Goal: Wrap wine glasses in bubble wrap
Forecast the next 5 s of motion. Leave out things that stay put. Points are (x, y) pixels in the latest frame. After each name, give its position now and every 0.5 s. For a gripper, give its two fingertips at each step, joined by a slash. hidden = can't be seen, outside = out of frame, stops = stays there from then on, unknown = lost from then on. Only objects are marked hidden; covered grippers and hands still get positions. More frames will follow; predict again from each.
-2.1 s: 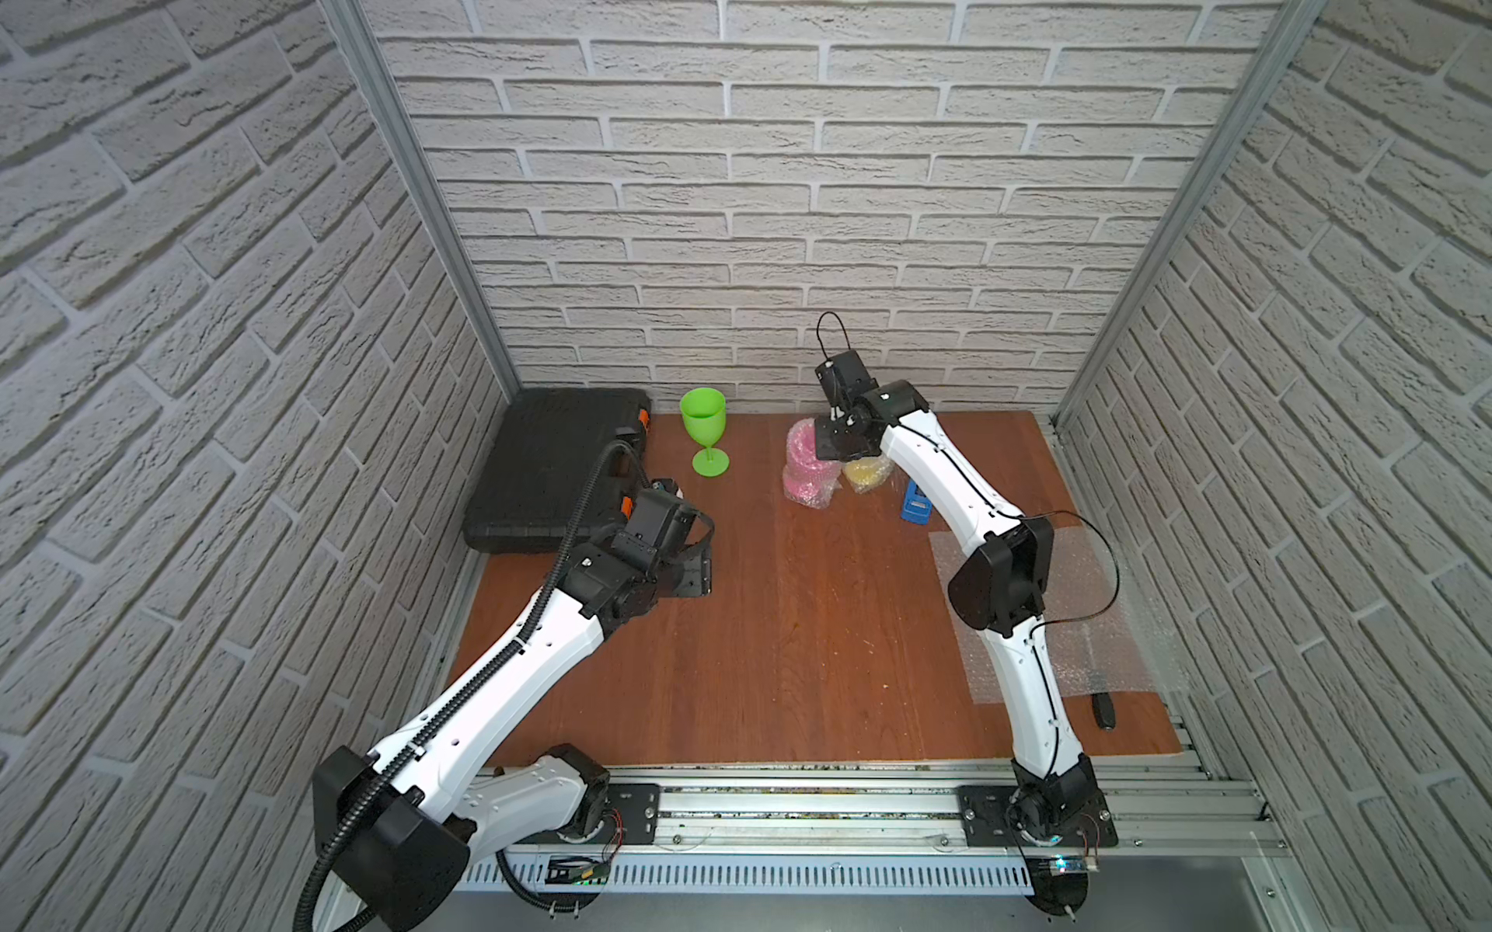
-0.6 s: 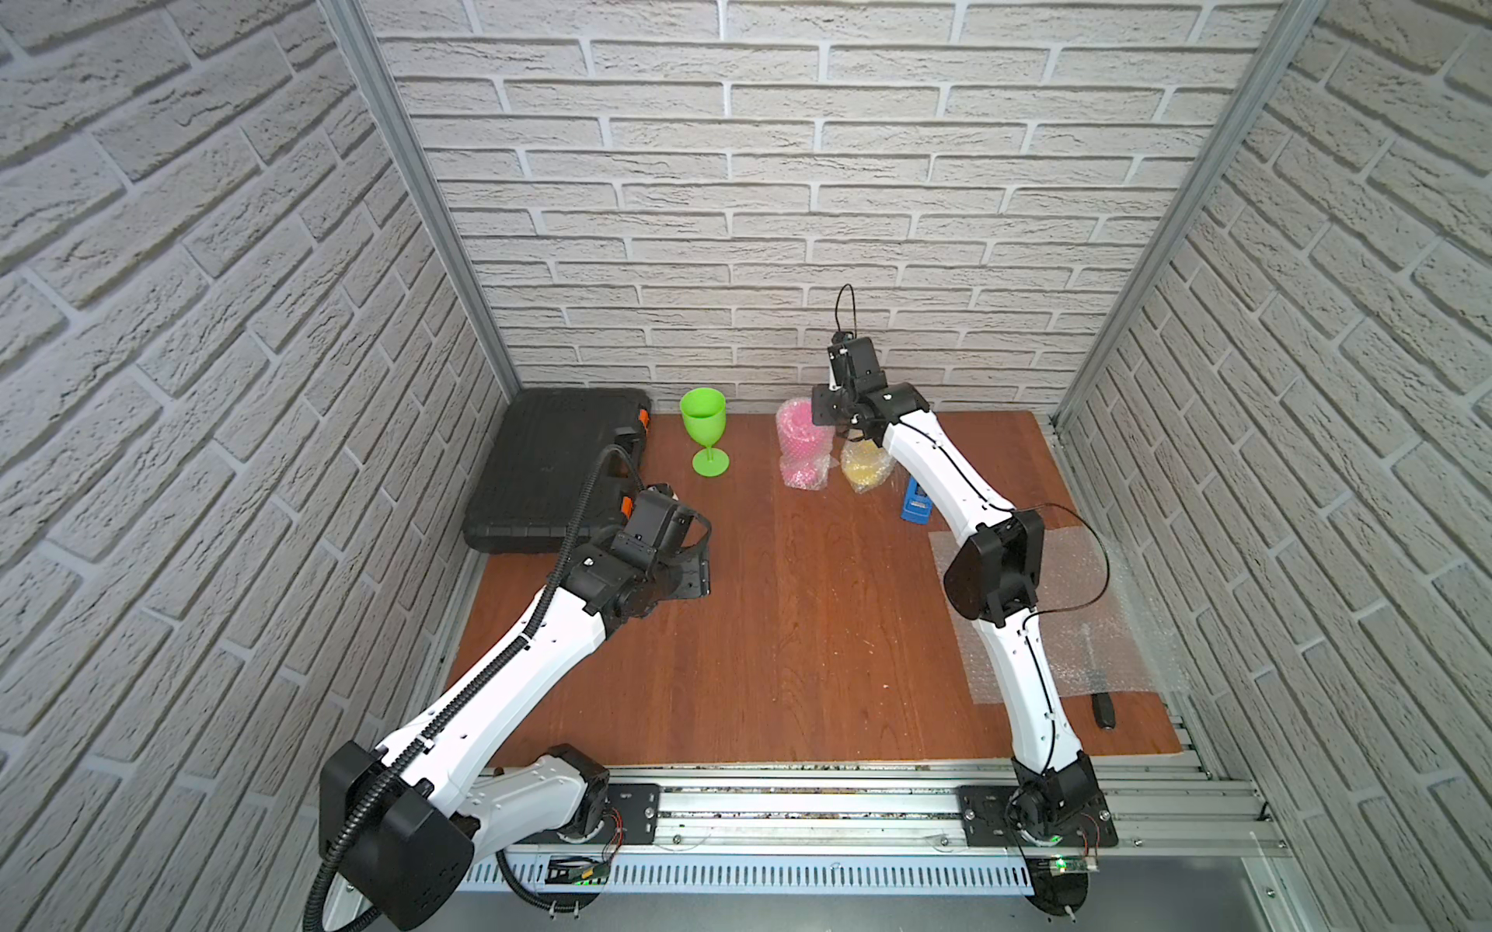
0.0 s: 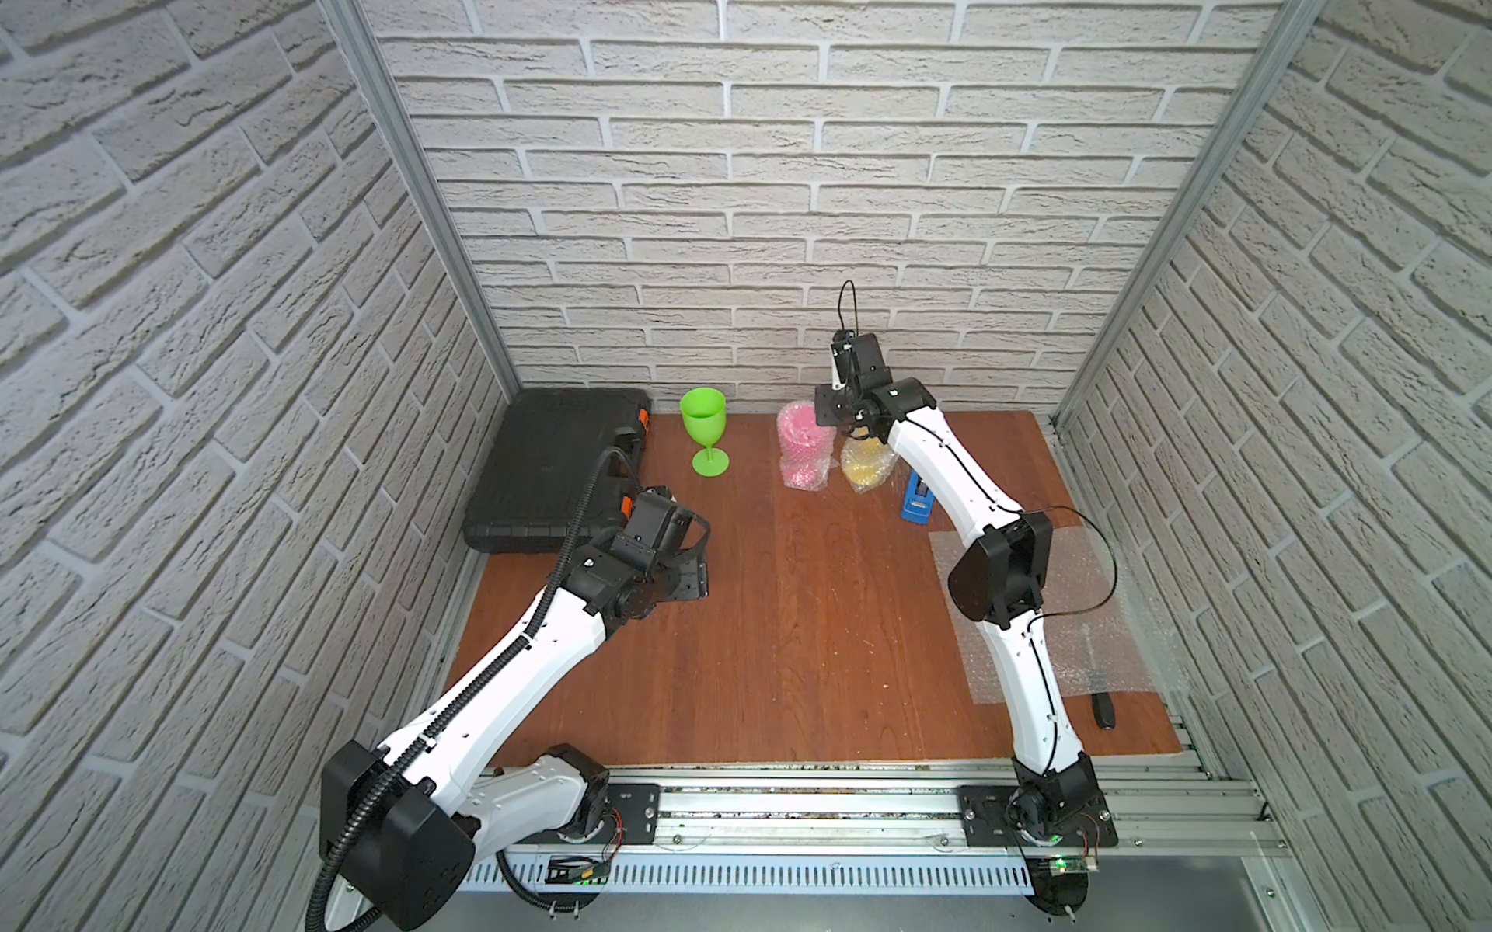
clear bubble wrap sheet: (1042, 615) (1042, 615) (1042, 615) (999, 615) (929, 616) (823, 621) (781, 627) stops
robot's left gripper: (656, 572)/(700, 569) (649, 572)/(692, 569) (659, 569)/(700, 566) (659, 571)/(700, 568) (640, 567)/(679, 559) (635, 567)/(676, 561) (630, 566)/(671, 559) (660, 508)/(705, 507) (675, 464)/(723, 473) (676, 427)/(720, 433) (689, 415)/(730, 423)
robot's right gripper: (823, 401)/(843, 400) (913, 470)/(938, 469) (940, 599)/(969, 603) (948, 603)/(948, 603) (830, 604)/(830, 604) (717, 598)/(717, 598) (677, 592)/(696, 599) (774, 524)/(804, 537) (816, 523)/(847, 535) (826, 520)/(857, 532) (831, 520)/(862, 533)

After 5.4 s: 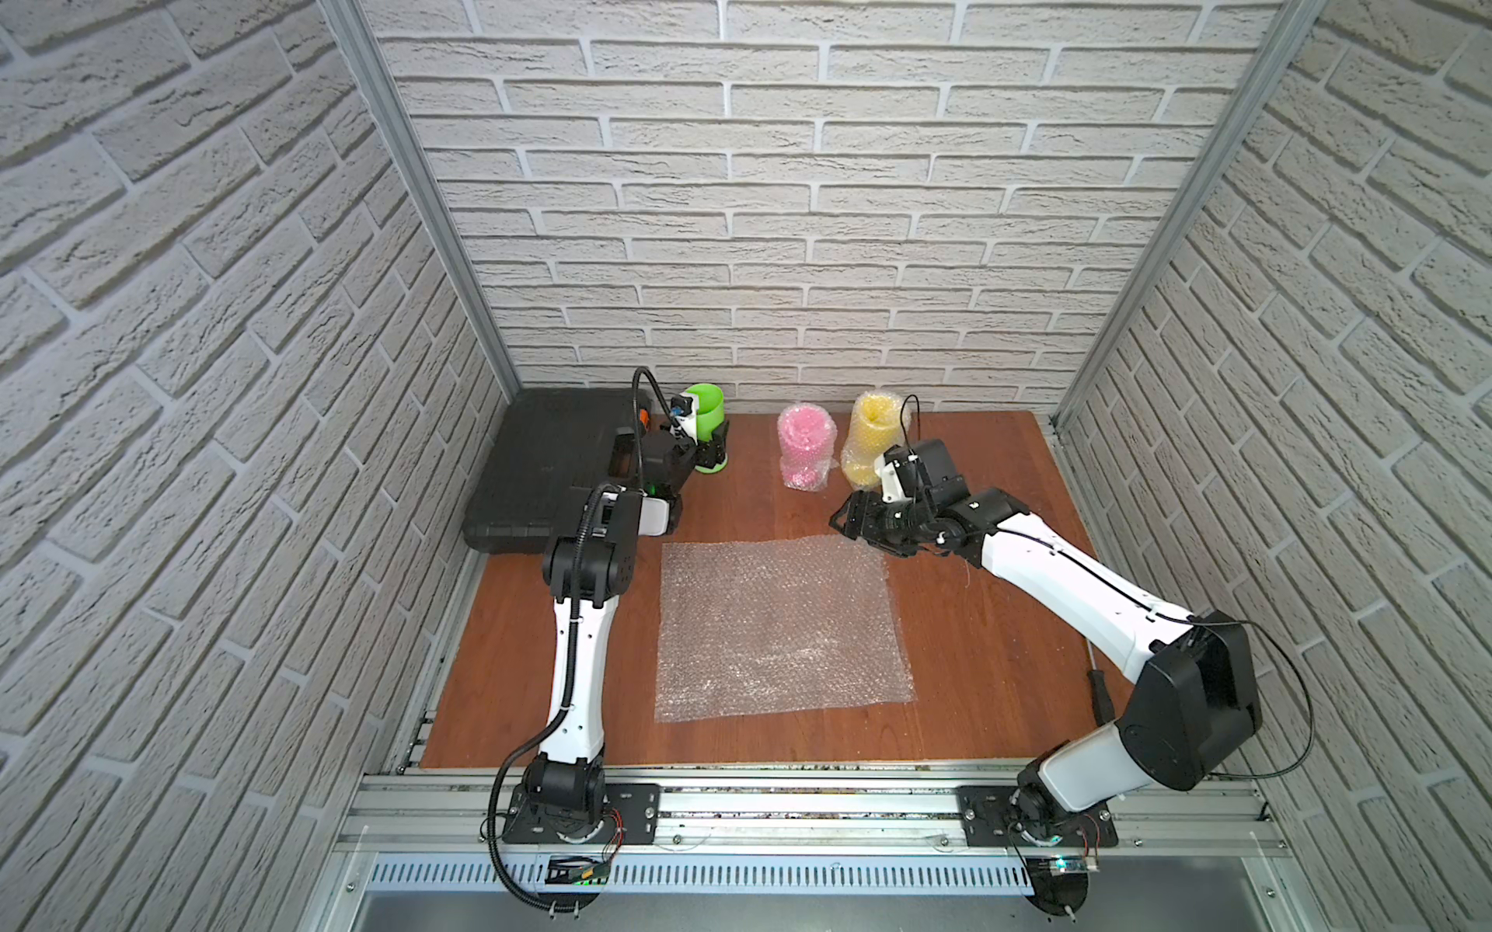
green wine glass: (704, 424) (716, 445) (728, 468) (723, 534) (704, 595) (704, 618) (704, 622) (704, 622) (706, 622) (713, 617) (730, 609)
robot's left gripper: (695, 412)/(728, 420) (693, 417)/(726, 426) (717, 456)/(754, 473) (705, 525)/(746, 530) (686, 599)/(729, 593) (687, 625)/(730, 618) (671, 612)/(726, 597) (633, 633)/(665, 620) (651, 647)/(672, 639) (674, 629)/(675, 628) (700, 591)/(701, 591)
robot's right gripper: (833, 520)/(863, 532) (834, 520)/(863, 531) (840, 516)/(869, 527) (843, 515)/(872, 525) (844, 524)/(874, 534) (842, 527)/(871, 538) (839, 524)/(868, 534) (799, 556)/(822, 560) (784, 572)/(807, 575) (781, 583)/(802, 586) (780, 596)/(794, 597)

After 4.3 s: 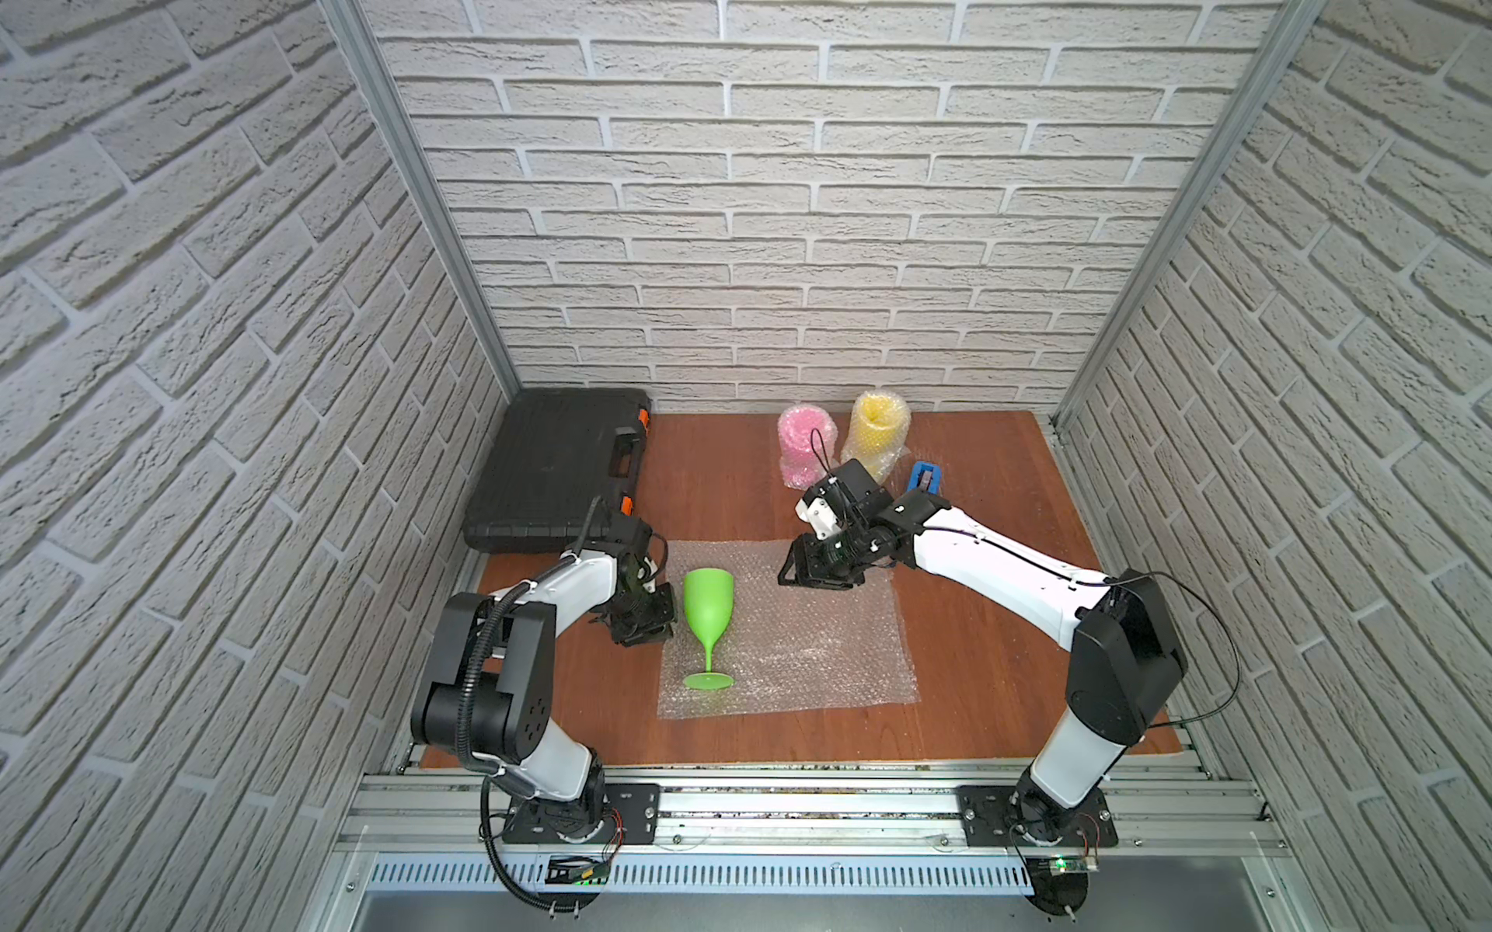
green wine glass: (709, 622) (720, 608) (745, 611) (762, 615) (765, 619) stops
clear bubble wrap sheet: (786, 627) (781, 617) (798, 616) (811, 615) (812, 614) (813, 611) (817, 610) (816, 609) (813, 608) stops
robot's left gripper: (667, 637)/(672, 635) (683, 600)/(683, 600) (735, 584)/(736, 583) (774, 599)/(775, 599) (783, 599)/(784, 599) (763, 580)/(793, 575) (740, 587)/(796, 590) (747, 593)/(800, 593) (751, 598)/(800, 595) (753, 598)/(794, 594) (738, 601)/(772, 590)
robot's right gripper: (780, 580)/(802, 583) (783, 591)/(800, 593) (779, 602)/(789, 603) (795, 606)/(803, 608) (774, 574)/(787, 580) (790, 586)/(790, 586) (805, 591)/(805, 591) (809, 590)/(809, 590) (814, 591)/(814, 591) (817, 582)/(830, 585) (788, 650)/(793, 651)

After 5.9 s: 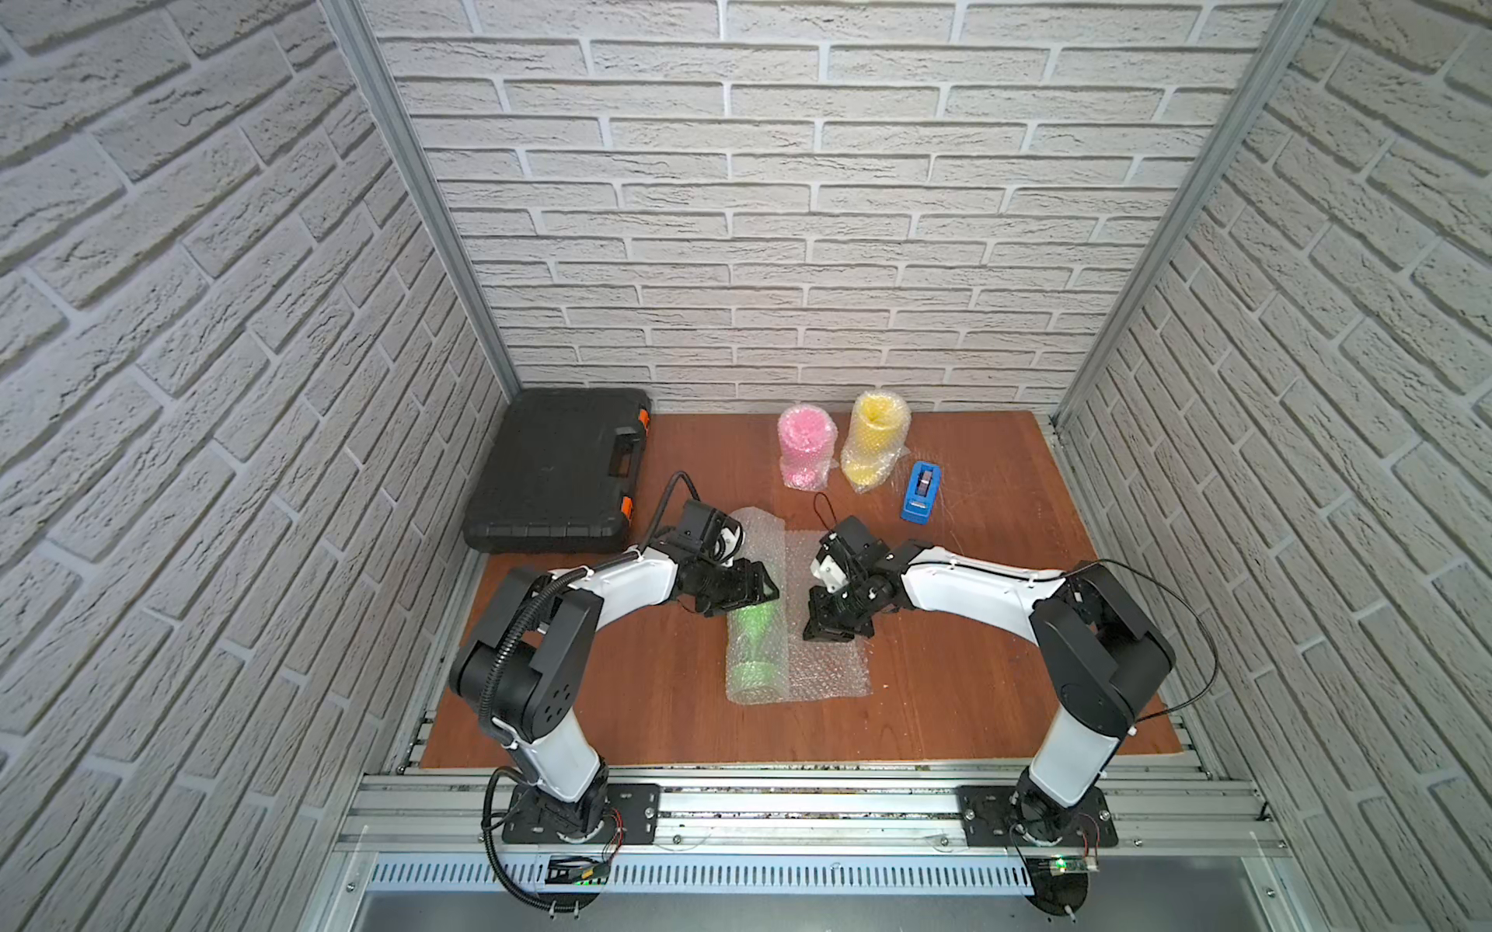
clear bubble wrap sheet: (793, 613) (791, 614) (788, 614) (782, 613) (779, 613) (777, 613) (778, 613) (776, 610) (767, 610) (757, 610) (753, 610)
robot's right gripper: (804, 638)/(808, 639) (781, 592)/(784, 593) (824, 578)/(832, 580) (831, 638)/(860, 648) (799, 636)/(815, 646) (797, 676)/(812, 683) (805, 641)/(814, 645) (806, 640)/(806, 640) (767, 637)/(770, 637) (736, 649)/(764, 646) (753, 649)/(765, 646)

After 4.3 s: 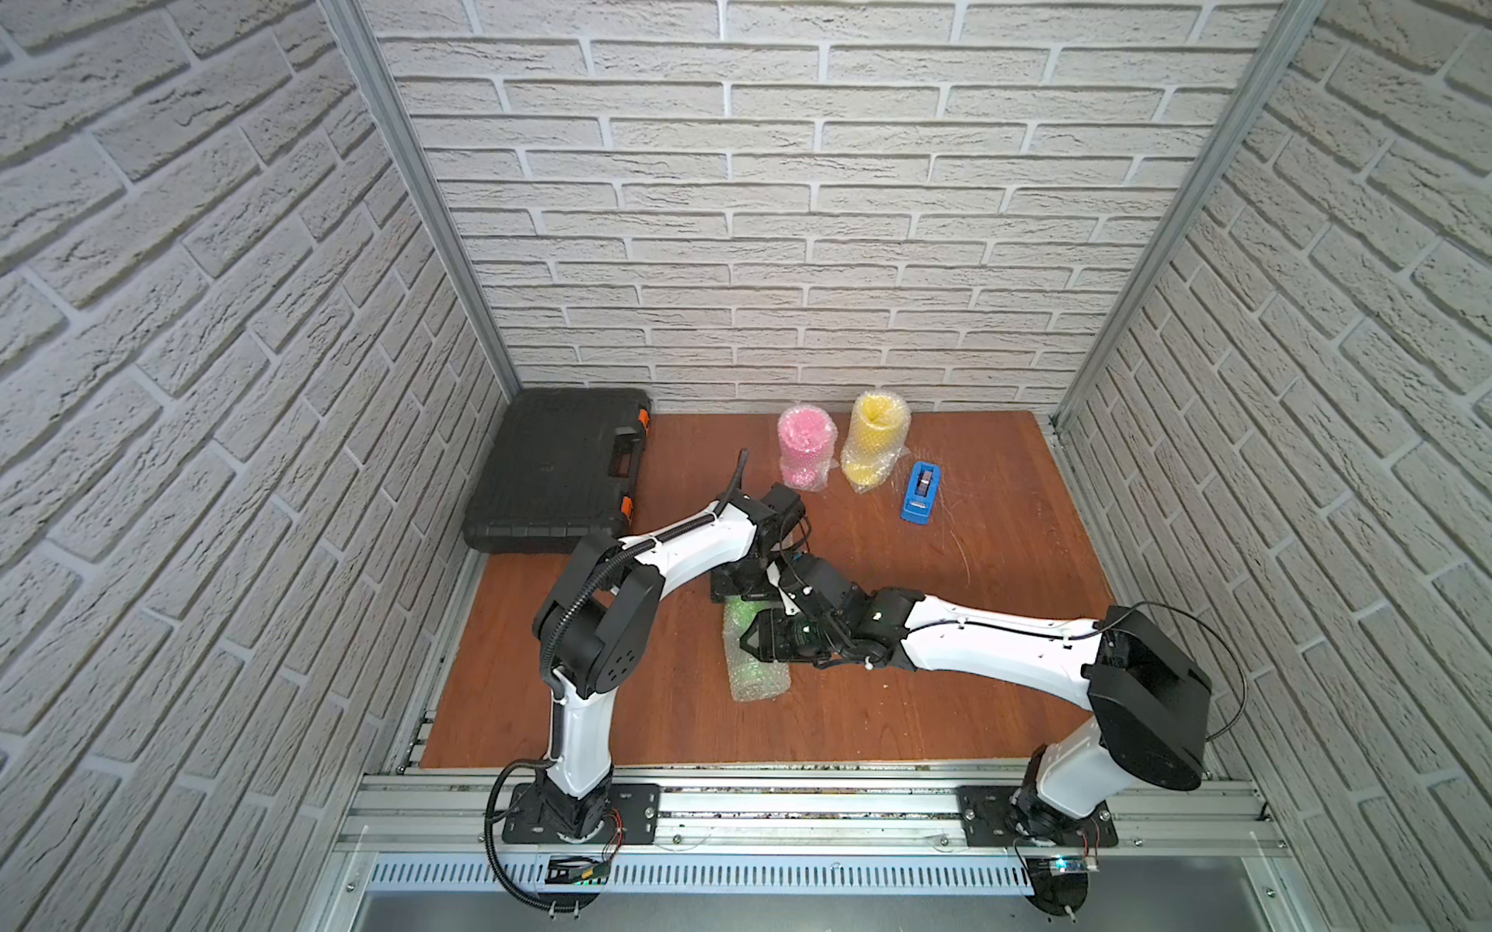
green wine glass: (751, 627) (752, 627) (750, 627) (752, 631) (752, 654) (758, 675) (772, 670) (775, 672) stops
clear bubble wrap sheet: (760, 610) (754, 610) (750, 612) (742, 615) (733, 640) (736, 670) (747, 673) (752, 676) stops
robot's left gripper: (727, 601)/(768, 598) (730, 605)/(770, 597) (722, 606)/(768, 592) (686, 589)/(738, 572) (635, 548)/(685, 536) (658, 538)/(707, 538) (748, 609)/(761, 657) (746, 649)/(749, 696) (742, 660)/(743, 671) stops
robot's right gripper: (740, 644)/(766, 645) (742, 653)/(765, 648) (767, 648)/(768, 648) (778, 649)/(779, 649) (792, 667)/(792, 666) (812, 675)/(812, 674) (822, 657)/(822, 657) (821, 656)/(821, 656) (821, 657)/(821, 656) (824, 641)/(828, 619) (904, 518)/(915, 517)

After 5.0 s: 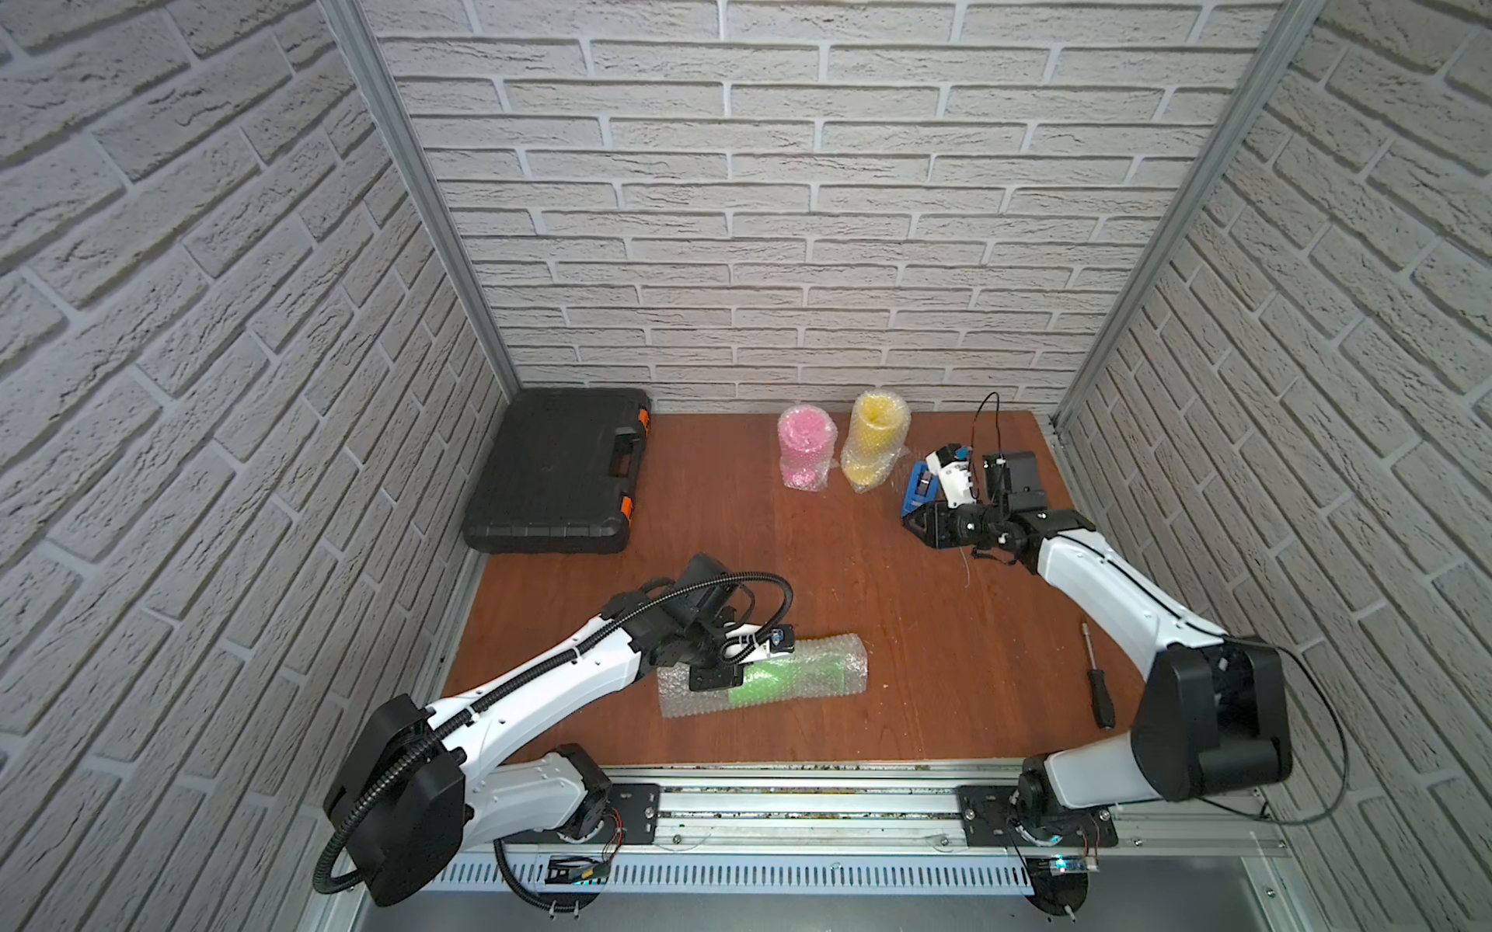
robot's right gripper: (901, 522)/(912, 521) (919, 499)/(925, 505) (920, 493)/(924, 499) (924, 492)/(929, 500) (916, 491)/(921, 498) (918, 494)/(918, 495) (922, 494)/(922, 494) (908, 521)/(908, 521) (892, 571)/(893, 572) (890, 592)/(898, 600) (919, 521)/(930, 531)

